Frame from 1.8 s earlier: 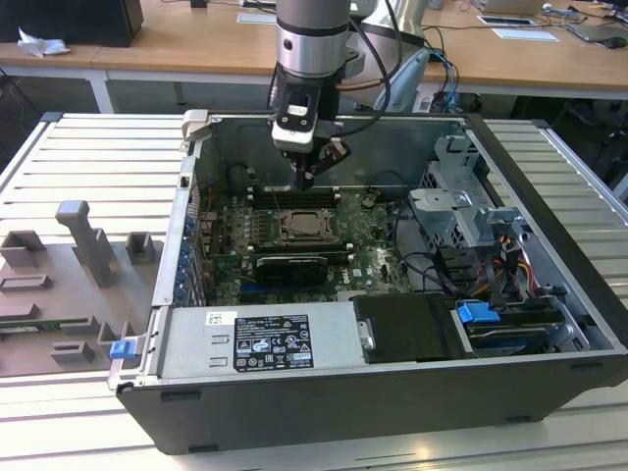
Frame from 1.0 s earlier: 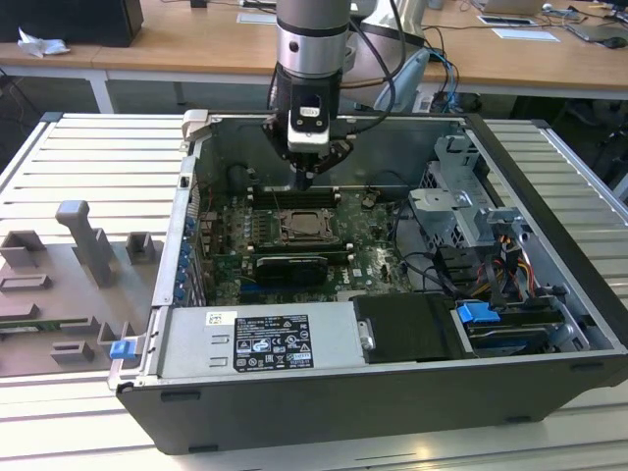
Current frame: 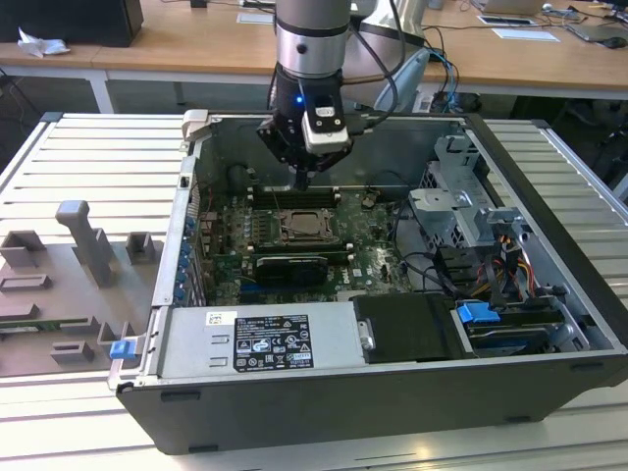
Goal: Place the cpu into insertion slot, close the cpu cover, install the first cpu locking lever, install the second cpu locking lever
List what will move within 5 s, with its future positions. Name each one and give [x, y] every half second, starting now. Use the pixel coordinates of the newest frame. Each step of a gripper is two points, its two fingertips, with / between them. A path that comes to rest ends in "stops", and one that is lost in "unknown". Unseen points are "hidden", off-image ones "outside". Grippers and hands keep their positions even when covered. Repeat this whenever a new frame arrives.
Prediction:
gripper: [303, 190]/[303, 190] [303, 190]/[302, 190] [303, 190]/[302, 190] [302, 190]/[302, 190] [302, 190]/[302, 190] [302, 190]/[301, 190] [301, 191]/[301, 191] [301, 191]/[300, 192] [294, 193]/[294, 193] [290, 195]/[290, 195] [290, 197]/[290, 197]

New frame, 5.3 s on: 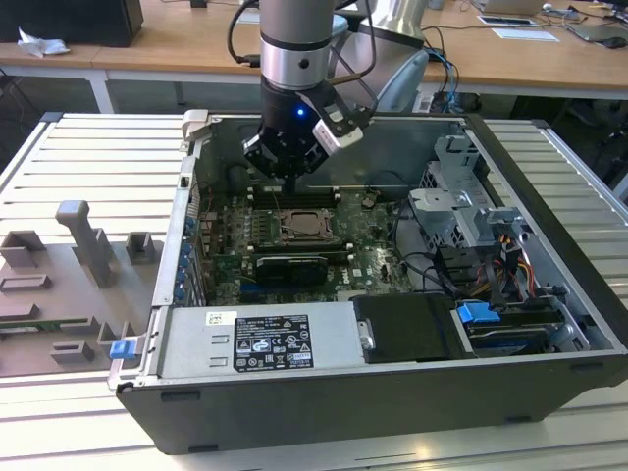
gripper: [288, 197]/[288, 197] [285, 197]/[285, 197] [284, 198]/[284, 198] [282, 198]/[281, 198] [275, 198]/[275, 198] [267, 198]/[267, 199] [263, 197]/[263, 197] [263, 192]/[263, 192] stops

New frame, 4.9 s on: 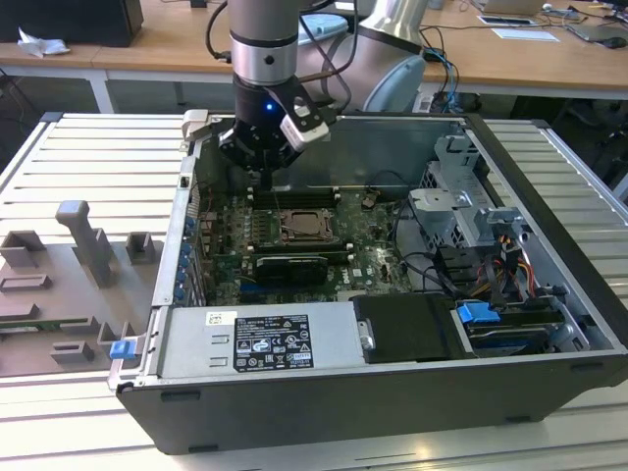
metal CPU locking lever: [276, 199] [277, 199] [278, 199] [279, 199] [280, 199] [280, 198] [281, 198] [286, 199] [292, 200] [298, 201] [299, 201]
gripper: [266, 190]/[266, 190] [270, 190]/[269, 191] [274, 191]/[274, 191] [275, 191]/[274, 191] [267, 191]/[267, 192] [268, 190]/[267, 190] [274, 190]/[274, 190] [282, 190]/[282, 190] [289, 191]/[289, 191] [293, 189]/[292, 189] [295, 189]/[295, 189]

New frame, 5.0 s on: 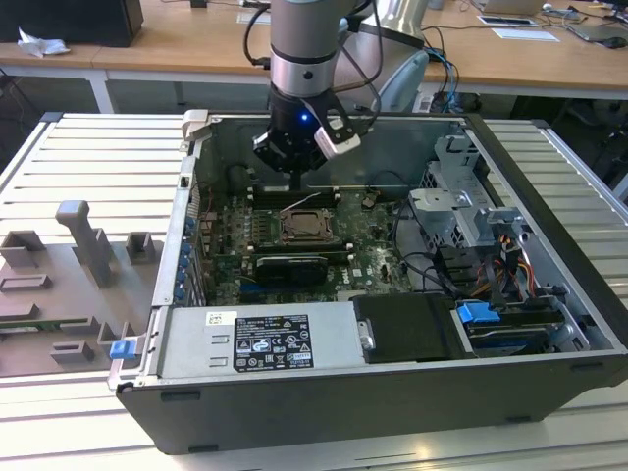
gripper: [295, 189]/[295, 189] [296, 189]/[295, 189] [299, 193]/[299, 193] [304, 195]/[304, 195] [308, 197]/[308, 197] [313, 201]/[312, 201] [314, 204]/[314, 204] stops

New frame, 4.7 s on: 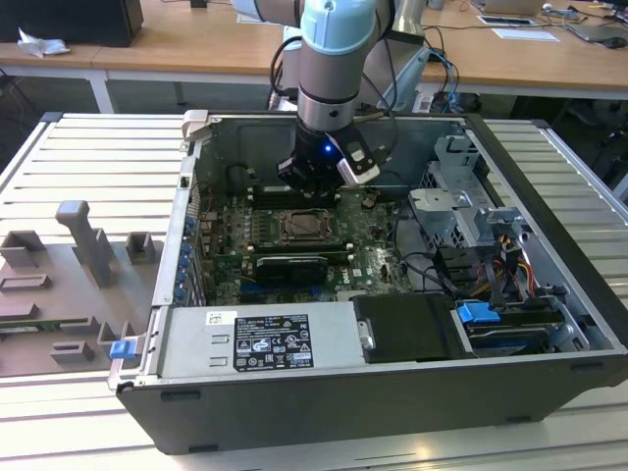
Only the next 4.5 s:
gripper: [314, 207]/[314, 207] [315, 206]/[314, 206] [315, 202]/[314, 202] [313, 199]/[313, 199] [308, 197]/[308, 197] [304, 194]/[304, 194] [305, 193]/[304, 193] [306, 195]/[306, 195] [309, 197]/[308, 197] [311, 199]/[311, 199]

